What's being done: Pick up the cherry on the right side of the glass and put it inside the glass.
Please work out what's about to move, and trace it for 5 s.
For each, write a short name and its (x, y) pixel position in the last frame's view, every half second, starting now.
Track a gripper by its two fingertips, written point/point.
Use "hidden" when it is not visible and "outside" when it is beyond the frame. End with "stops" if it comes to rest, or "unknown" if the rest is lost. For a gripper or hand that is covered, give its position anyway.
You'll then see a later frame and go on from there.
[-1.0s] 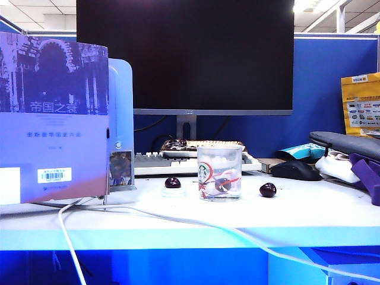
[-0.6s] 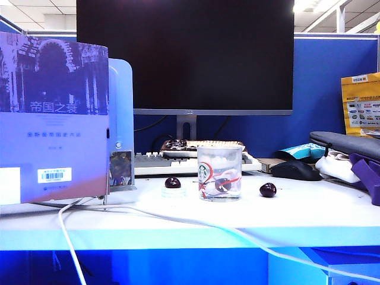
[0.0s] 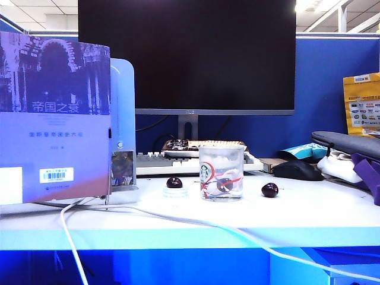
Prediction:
robot's right gripper: outside (334, 26)/(335, 26) (277, 36)/(277, 37) (296, 84)/(297, 84) (281, 123)/(313, 129) (269, 152)/(299, 154) (260, 172)/(290, 177) (256, 179)/(286, 185) (251, 183)/(279, 189) (256, 190)/(283, 196) (261, 192)/(276, 196)

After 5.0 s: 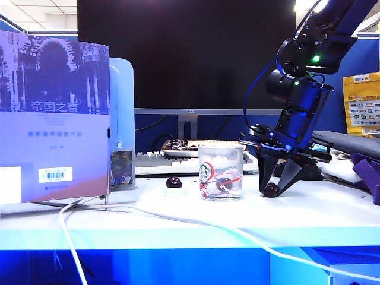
dark red cherry: (270, 190) (265, 163) (242, 105) (221, 124) (220, 182) (220, 186) stops
robot's right gripper: (261, 192)/(276, 196) (257, 165)/(272, 168) (233, 103)/(245, 111) (211, 110)/(223, 120) (217, 116)/(229, 125) (244, 36)/(245, 36) outside outside outside outside outside

